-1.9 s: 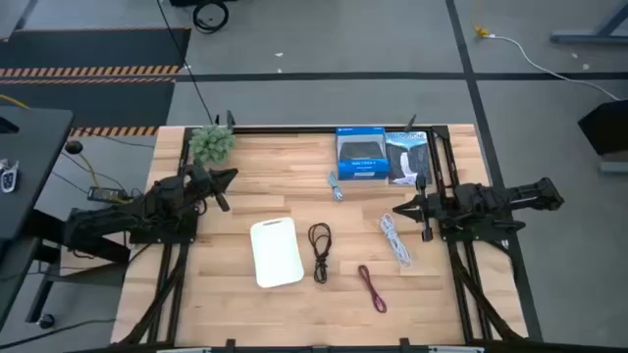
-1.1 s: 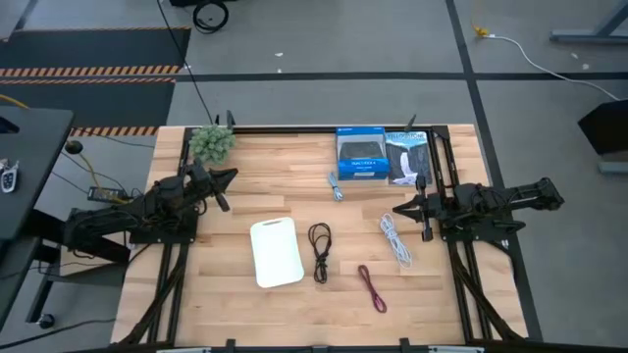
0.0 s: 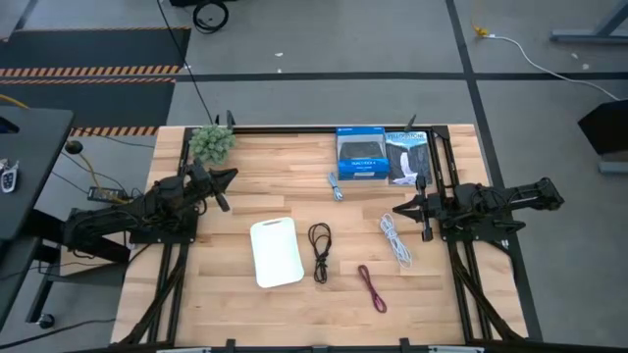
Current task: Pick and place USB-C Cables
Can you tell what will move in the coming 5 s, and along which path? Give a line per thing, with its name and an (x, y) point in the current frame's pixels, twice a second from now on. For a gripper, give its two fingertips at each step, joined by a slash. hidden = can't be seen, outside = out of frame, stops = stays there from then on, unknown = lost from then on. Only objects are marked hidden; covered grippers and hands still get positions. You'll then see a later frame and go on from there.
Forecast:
robot's right gripper: (392, 210)/(392, 209) (392, 210)/(392, 209) (392, 204)/(392, 202) (432, 153)/(432, 153) (439, 146)/(437, 146) (437, 143)/(436, 143) (404, 156)/(404, 156) (366, 167)/(366, 167) (323, 205)/(324, 202) (327, 203)/(332, 195) (332, 194)/(340, 187)

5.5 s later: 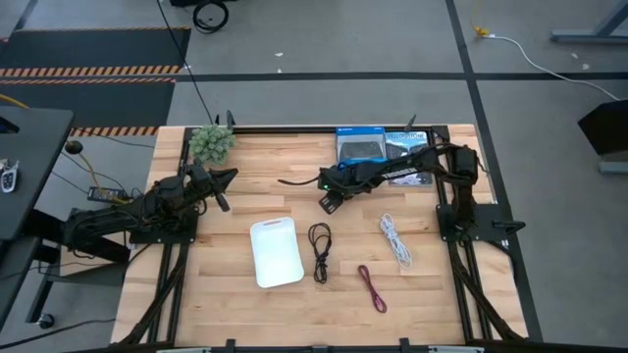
small gray bundled cable: hidden (325, 181) (304, 186) (273, 192) (255, 225) (266, 238) (273, 235) (278, 238) stops
robot's right gripper: (333, 196)/(340, 191) (333, 196)/(335, 194) (303, 193)/(305, 190) (280, 204)/(281, 200) (263, 237)/(262, 232) (269, 243)/(268, 239) (280, 237)/(279, 233) (285, 241)/(284, 237) (286, 241)/(283, 232) (319, 252)/(312, 241) (368, 272)/(362, 260)

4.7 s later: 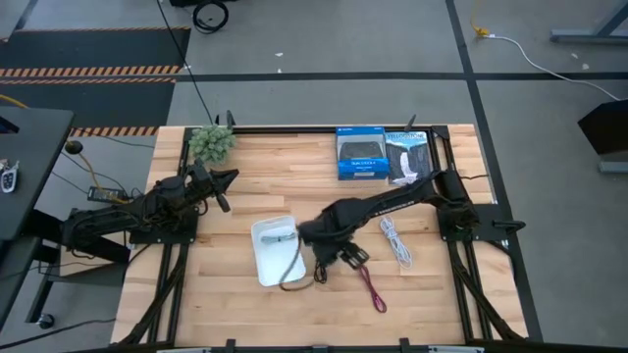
maroon coiled cable: (372, 288) (372, 288) (372, 288) (372, 288) (373, 286) (347, 280) (313, 273) (278, 246) (268, 254) (265, 261) (265, 260)
robot's right gripper: (344, 257)/(335, 246) (375, 276)/(372, 263) (364, 269)/(364, 256) (363, 273)/(363, 260) (363, 268)/(362, 260) (359, 263)/(359, 262) (305, 245)/(305, 245) (273, 215)/(273, 215) (263, 225)/(263, 225) (259, 234)/(259, 234) (259, 232)/(259, 232)

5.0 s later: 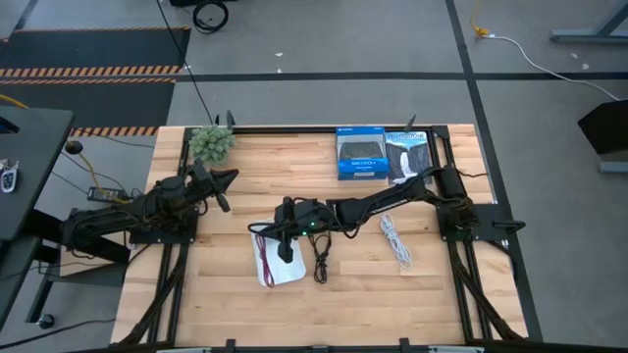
maroon coiled cable: (265, 260) (248, 239) (243, 236) (249, 242) (262, 252) (268, 259) (270, 264) stops
robot's right gripper: (259, 232)/(259, 232) (247, 209)/(247, 209) (235, 196)/(235, 196) (237, 220)/(237, 220) (253, 224)/(253, 224) (263, 233)/(263, 233) (265, 240)/(266, 238) (264, 248)/(266, 243) (271, 258)/(272, 252) (290, 253)/(289, 247) (329, 249)/(327, 244)

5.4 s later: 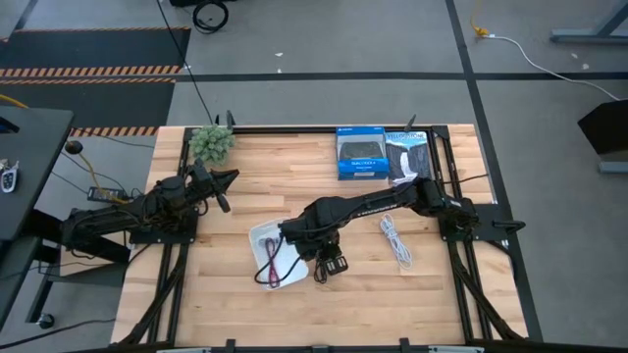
black coiled cable: (320, 252) (320, 252) (320, 252) (320, 252) (320, 252) (320, 252) (320, 252) (319, 252) (314, 249) (285, 230) (270, 228)
robot's right gripper: (329, 258)/(326, 253) (312, 268)/(308, 262) (320, 270)/(317, 264) (323, 266)/(320, 255) (318, 265)/(316, 250) (317, 266)/(315, 251) (321, 267)/(318, 255) (319, 262)/(319, 261) (316, 259)/(316, 258) (291, 241)/(291, 240) (267, 237)/(267, 236)

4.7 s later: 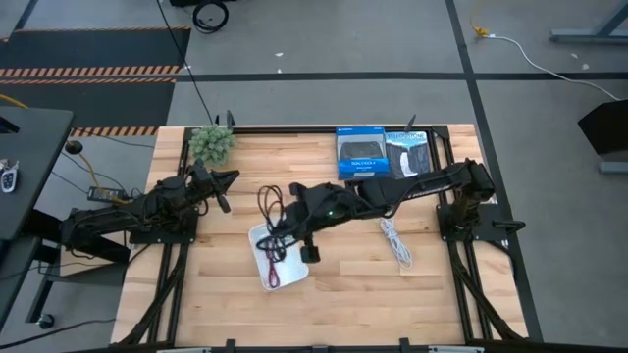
black coiled cable: (273, 223) (268, 232) (270, 246) (275, 252) (279, 254) stops
robot's right gripper: (274, 234)/(274, 233) (267, 241)/(267, 241) (268, 258)/(268, 257) (268, 257)/(268, 256) (278, 264)/(279, 261) (281, 266)/(281, 258) (295, 262)/(293, 249) (334, 248)/(332, 236) (372, 238)/(374, 227) (394, 238)/(401, 227) (387, 237)/(394, 228)

